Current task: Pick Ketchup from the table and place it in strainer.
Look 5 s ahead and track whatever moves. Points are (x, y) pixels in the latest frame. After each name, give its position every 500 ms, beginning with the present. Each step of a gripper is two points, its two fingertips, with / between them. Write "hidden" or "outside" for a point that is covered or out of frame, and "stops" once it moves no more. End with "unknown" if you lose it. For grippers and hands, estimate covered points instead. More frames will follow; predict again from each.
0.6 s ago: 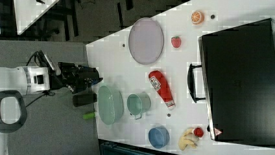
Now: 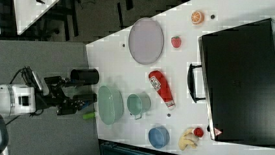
red ketchup bottle: (162, 88) (162, 88) (162, 88) (162, 88) (162, 88) (152, 89) (142, 91) (131, 92) (108, 98) (92, 103) (102, 104)
robot gripper: (85, 82)/(91, 101) (117, 80)/(118, 86) (140, 80)/(137, 80) (153, 81)/(149, 82) (163, 83)/(158, 84) (157, 84)/(151, 85) (147, 86)/(142, 87) (137, 87)/(133, 88) (116, 95)/(111, 96) (99, 102)/(95, 102) (106, 105)/(103, 104)

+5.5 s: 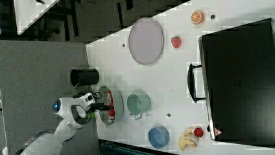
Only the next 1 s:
robot gripper: (114, 107)/(111, 107) (94, 99)/(97, 107) (74, 91)/(82, 107)

